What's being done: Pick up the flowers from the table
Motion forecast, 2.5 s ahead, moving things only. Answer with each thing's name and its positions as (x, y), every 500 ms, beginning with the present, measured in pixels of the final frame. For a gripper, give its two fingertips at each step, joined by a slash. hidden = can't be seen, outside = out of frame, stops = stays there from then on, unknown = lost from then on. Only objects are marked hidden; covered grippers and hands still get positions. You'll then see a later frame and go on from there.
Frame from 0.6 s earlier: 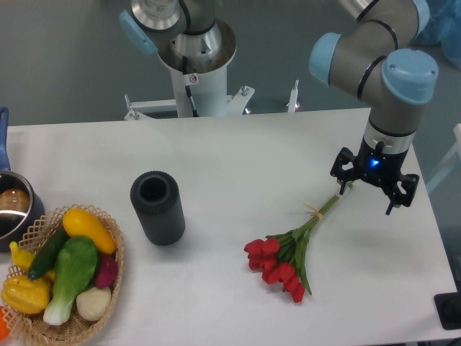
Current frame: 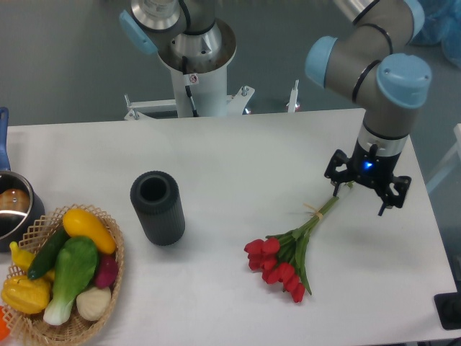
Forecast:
bunch of red tulips: (290, 251) (290, 251) (289, 251) (288, 251) (285, 254) (294, 261)
gripper: (380, 211)/(338, 193) (352, 216)/(314, 198) (317, 238)/(283, 217) (307, 242)/(276, 220) (290, 242)/(286, 239) (300, 236)/(300, 236)

